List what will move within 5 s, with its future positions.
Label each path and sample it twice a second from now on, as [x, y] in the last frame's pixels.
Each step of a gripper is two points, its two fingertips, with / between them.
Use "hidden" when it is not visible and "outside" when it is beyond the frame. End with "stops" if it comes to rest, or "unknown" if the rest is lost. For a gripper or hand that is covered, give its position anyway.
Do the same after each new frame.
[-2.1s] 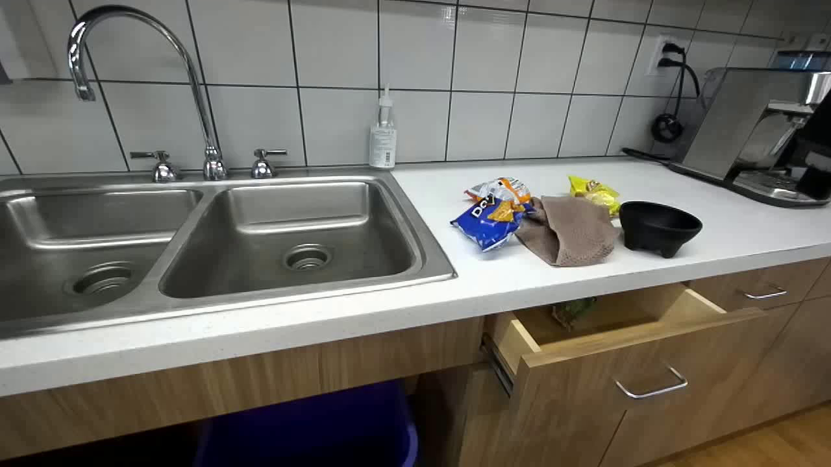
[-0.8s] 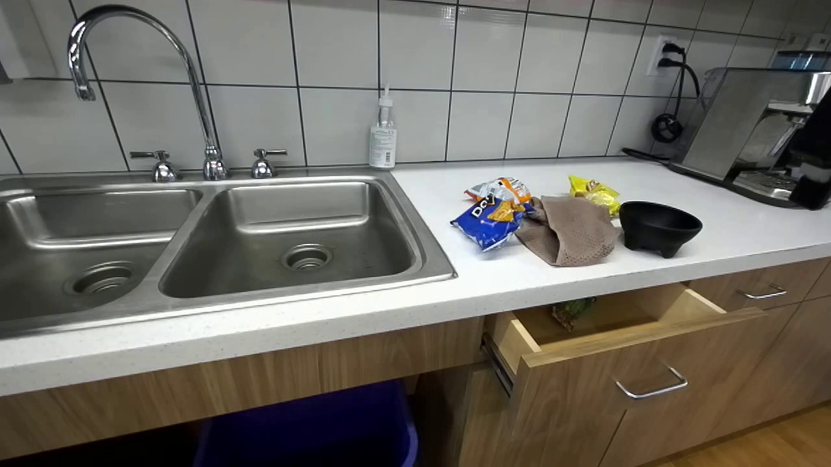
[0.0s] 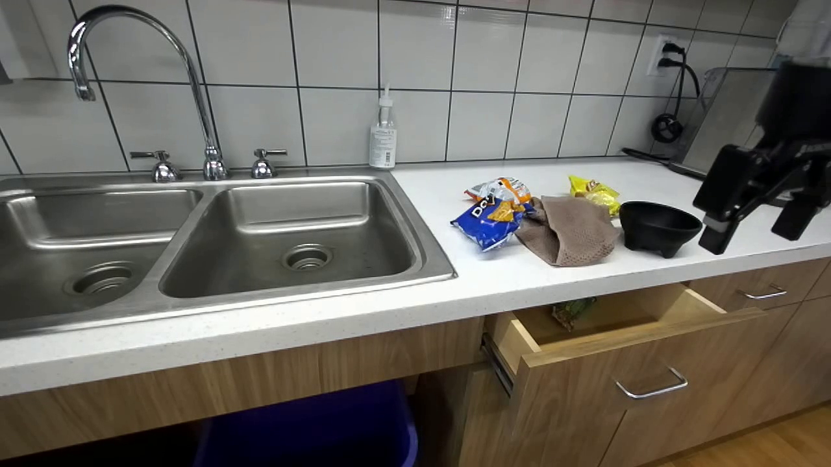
wooden drawer with metal handle: [597, 327] [597, 327] [597, 327] [597, 327] [597, 327] [597, 327] [597, 327] [598, 327] [601, 331] [614, 342] [628, 355]
green granola bar packet: [569, 307] [569, 307] [569, 307] [569, 307] [569, 307] [569, 307] [569, 307] [569, 308] [573, 311] [584, 321] [595, 332]
gripper: [776, 234]/[712, 249] [714, 257]/[657, 270] [683, 277]/[630, 289] [665, 290]/[618, 303] [650, 301]/[605, 314] [642, 314]/[599, 327] [642, 323]/[599, 337] [643, 325]/[600, 339] [651, 333]/[607, 347] [667, 346]/[621, 362] [685, 362]/[638, 379]

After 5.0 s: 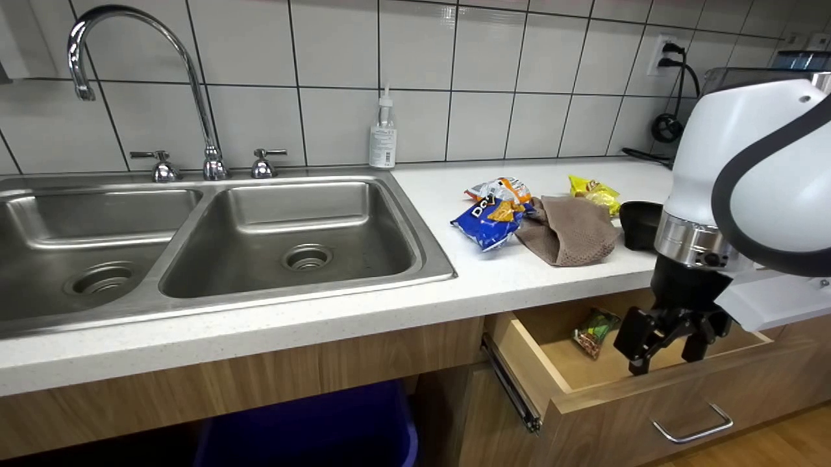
wooden drawer with metal handle: [628, 355] [642, 368] [652, 376] stops
green granola bar packet: [595, 332] [607, 343] [615, 350] stops
gripper: [685, 362]/[638, 379] [710, 383]/[659, 401] [718, 387]/[664, 404] [724, 353]/[668, 368] [724, 303]/[668, 318] [699, 249]/[648, 262] [659, 213]/[613, 225] [614, 196]/[572, 208] [584, 171]/[544, 183] [575, 171]/[536, 183] [574, 171]/[536, 183]

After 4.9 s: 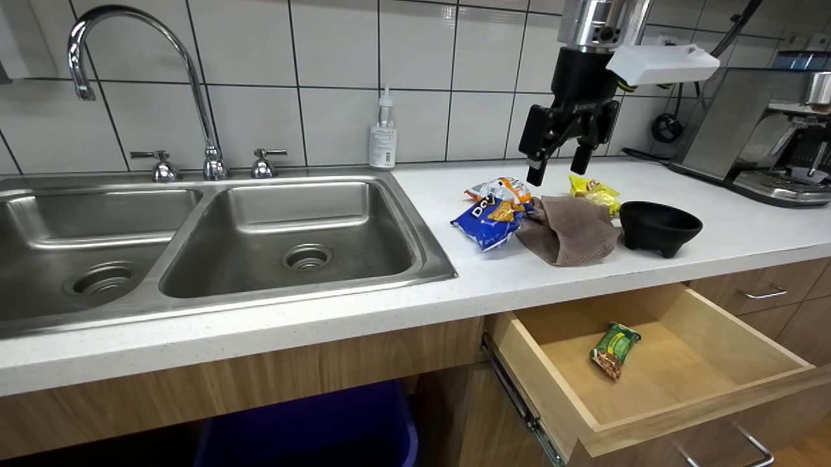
blue Doritos bag: [491, 222] [491, 222] [491, 222] [491, 222] [491, 222] [491, 222] [491, 222] [495, 223] [496, 221] [495, 210] [505, 209]
gripper: [574, 171]/[536, 183] [574, 171]/[536, 183] [570, 175]/[532, 187] [549, 181]/[514, 193] [533, 187]/[500, 199] [521, 193]/[489, 206] [513, 198]/[488, 208] [500, 207]/[495, 209] [497, 205]/[497, 206] [496, 193]/[496, 193] [497, 185]/[496, 185]

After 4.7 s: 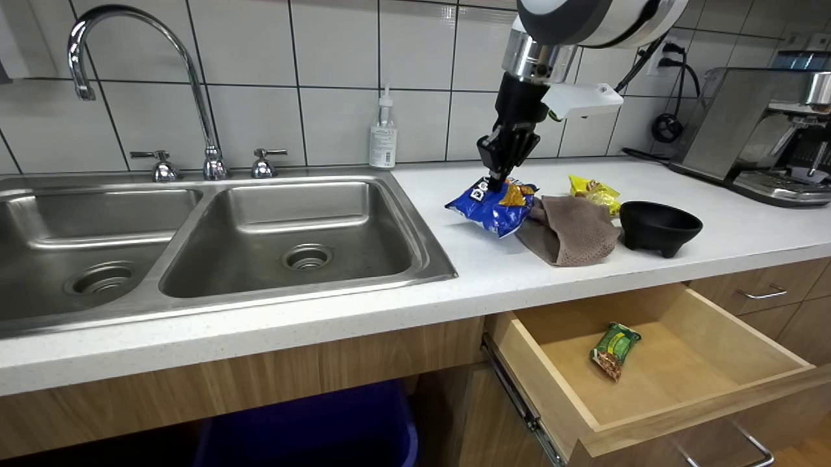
blue Doritos bag: [495, 205] [510, 211] [525, 217] [567, 229] [609, 242] [648, 256] [656, 285] [664, 315] [662, 338] [644, 350] [619, 346]
gripper: [494, 189]/[494, 189] [501, 185]/[501, 186] [522, 196]/[522, 196] [565, 203]/[565, 203] [611, 218]/[611, 218] [641, 234]/[641, 234] [662, 265]/[662, 265] [666, 295]/[666, 295] [651, 319]/[651, 320] [633, 333]/[633, 333] [607, 330]/[607, 330]

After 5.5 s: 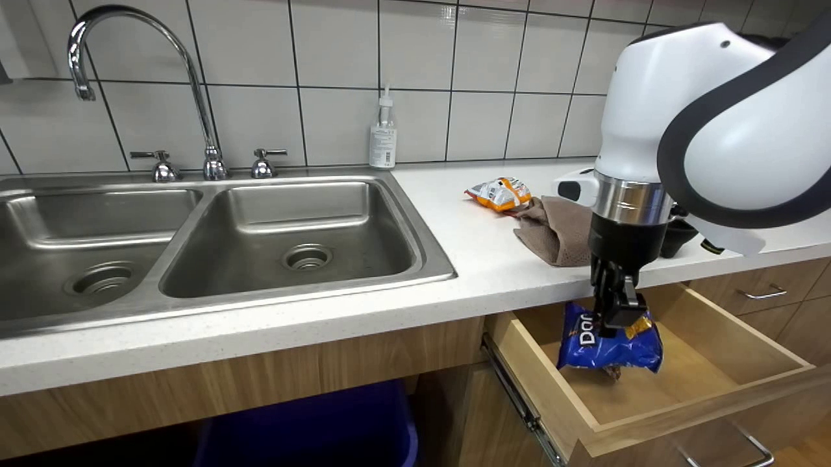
blue Doritos bag: [610, 339] [596, 360] stops
gripper: [598, 320]/[604, 335] [587, 299]/[603, 337] [585, 279]/[600, 320] [591, 241]/[598, 276] [603, 203]/[600, 228] [615, 182]/[604, 202] [613, 185]/[603, 205] [616, 184]/[597, 200] [619, 175]/[585, 182] [627, 172]/[585, 170] [630, 168]/[586, 162]

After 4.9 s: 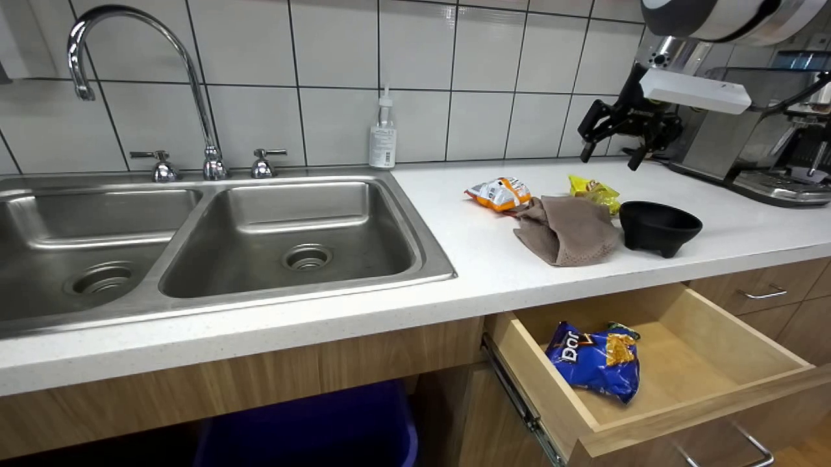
yellow chip bag: [595, 196] [595, 196] [595, 196] [595, 196] [595, 196] [597, 194] [603, 183] [617, 178] [634, 176] [651, 175] [670, 178]
gripper: [631, 167]/[587, 162] [624, 177]/[581, 170] [620, 187]/[579, 180] [617, 191]/[578, 185] [604, 194]/[588, 191] [598, 191]/[598, 191] [603, 179]/[603, 179] [617, 156]/[616, 156] [633, 156]/[632, 156] [651, 166]/[651, 166] [673, 167]/[673, 167]

